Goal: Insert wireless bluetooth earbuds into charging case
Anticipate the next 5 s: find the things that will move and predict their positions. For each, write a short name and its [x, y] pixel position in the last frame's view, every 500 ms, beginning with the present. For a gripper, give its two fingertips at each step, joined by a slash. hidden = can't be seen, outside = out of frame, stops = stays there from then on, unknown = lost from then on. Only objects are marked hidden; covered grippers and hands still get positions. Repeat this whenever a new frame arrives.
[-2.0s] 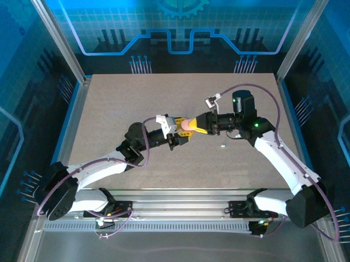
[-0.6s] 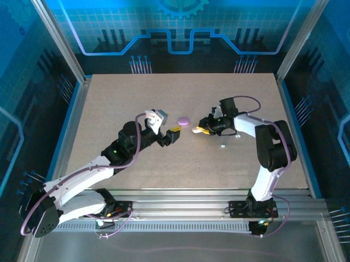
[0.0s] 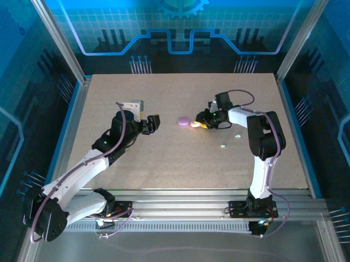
mint green earbud case: hidden [122, 148] [122, 148] [122, 148] [122, 148] [128, 147] [165, 144] [182, 153] [186, 155] stops
robot's left gripper: [140, 114]/[155, 115] [122, 124]/[137, 118] [109, 142]/[126, 132] [111, 144]/[127, 137] [113, 146]/[128, 142] [119, 147]/[130, 145] [158, 141]/[169, 142] [179, 152]/[191, 154] [172, 143]/[189, 145] [133, 132]/[149, 128] [130, 131]/[147, 127]
robot's right gripper: [197, 120]/[201, 123] [203, 121]/[211, 125] [207, 119]/[217, 122] [209, 124]/[219, 128] [208, 125]/[218, 129] [208, 126]/[218, 130] [214, 132]/[224, 137] [225, 138]/[235, 144] [215, 140]/[225, 144] [188, 152]/[196, 144] [185, 157]/[189, 146]

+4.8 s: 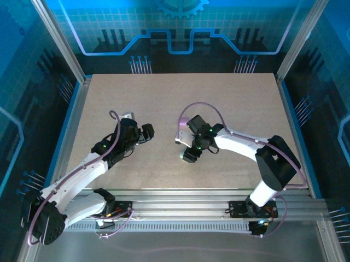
mint green earbud case: [186, 154] [186, 154] [186, 154] [186, 141] [197, 132] [199, 129] [200, 127] [199, 122] [200, 120] [201, 120] [196, 120]
robot's left gripper: [130, 132]/[147, 128] [130, 131]/[147, 127] [130, 131]/[147, 127] [137, 128]/[152, 125] [174, 116]/[183, 118] [193, 124]/[199, 128] [198, 125]/[201, 126] [197, 120]/[200, 119] [198, 117]/[200, 116] [198, 117]/[200, 116] [187, 122]/[193, 134]
robot's right gripper: [185, 155]/[191, 145] [187, 158]/[190, 147] [188, 157]/[190, 149] [187, 147]/[189, 140] [199, 132]/[204, 126] [199, 132]/[204, 125] [199, 130]/[205, 122] [206, 127]/[217, 116] [201, 124]/[208, 114] [203, 122]/[207, 116] [199, 123]/[201, 117]

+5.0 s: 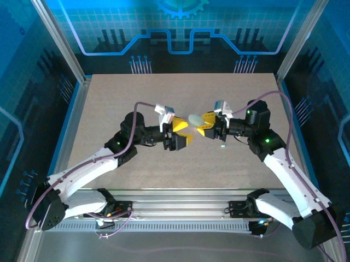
mint green earbud case: [196, 120] [194, 127] [194, 128] [194, 128] [194, 128] [194, 130] [192, 129] [189, 127] [187, 125] stops
robot's left gripper: [187, 123]/[193, 134] [187, 122]/[191, 138] [191, 125]/[193, 137] [192, 125]/[194, 134] [192, 127]/[194, 134] [192, 129]/[193, 136] [191, 130]/[192, 136] [187, 126]/[189, 133] [185, 125]/[188, 131] stops
robot's right gripper: [199, 123]/[201, 117] [198, 130]/[198, 124] [198, 130]/[198, 124] [197, 131]/[198, 125] [197, 131]/[198, 124] [197, 127]/[199, 119] [198, 120]/[203, 112] [228, 109]/[237, 110] [230, 134]/[238, 137] [233, 130]/[241, 135] [232, 134]/[240, 139]

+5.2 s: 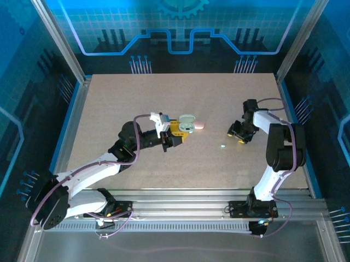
mint green earbud: [238, 136] [238, 136] [238, 136] [237, 135] [238, 135] [225, 126] [213, 121] [207, 120] [202, 121] [195, 123] [190, 125]
robot's left gripper: [185, 124]/[187, 131] [185, 125]/[188, 131] [185, 125]/[188, 131] [185, 125]/[188, 131] [185, 125]/[188, 131] [185, 124]/[188, 131] [178, 122]/[182, 127] [178, 122]/[181, 127] [179, 122]/[183, 128] [181, 123]/[184, 129] [182, 124]/[185, 130]
robot's right gripper: [233, 134]/[241, 140] [234, 130]/[242, 135] [236, 129]/[243, 132] [236, 131]/[241, 133] [237, 132]/[241, 133] [232, 129]/[234, 130] [211, 115]/[212, 117] [206, 113]/[206, 115] [202, 115]/[202, 117] [192, 118]/[193, 119] [189, 118]/[191, 119]

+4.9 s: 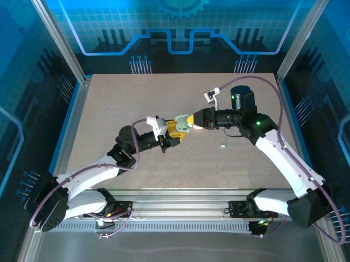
robot's right gripper: [189, 117]/[190, 118] [188, 118]/[190, 119] [187, 118]/[189, 119] [187, 118]/[189, 119] [188, 117]/[192, 119] [191, 118]/[194, 119] [189, 119]/[192, 120] [189, 118]/[192, 119] [191, 121]/[195, 121] [214, 116]/[221, 118] [225, 142]/[232, 145]

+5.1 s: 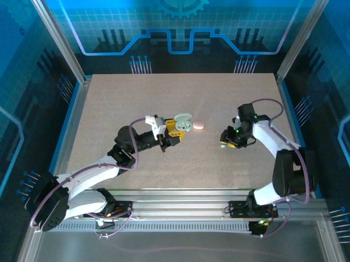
mint green earbud: [223, 146] [223, 146] [223, 147] [223, 148] [223, 149] [223, 149] [223, 149] [221, 148] [211, 140] [202, 130] [192, 126]
robot's right gripper: [224, 140]/[230, 144] [218, 134]/[224, 136] [220, 140]/[226, 142] [221, 144]/[227, 146] [222, 143]/[229, 145] [221, 144]/[227, 145] [222, 144]/[226, 145] [223, 144]/[225, 145] [209, 132]/[211, 133] [203, 119]/[205, 121] [191, 119]/[192, 120]

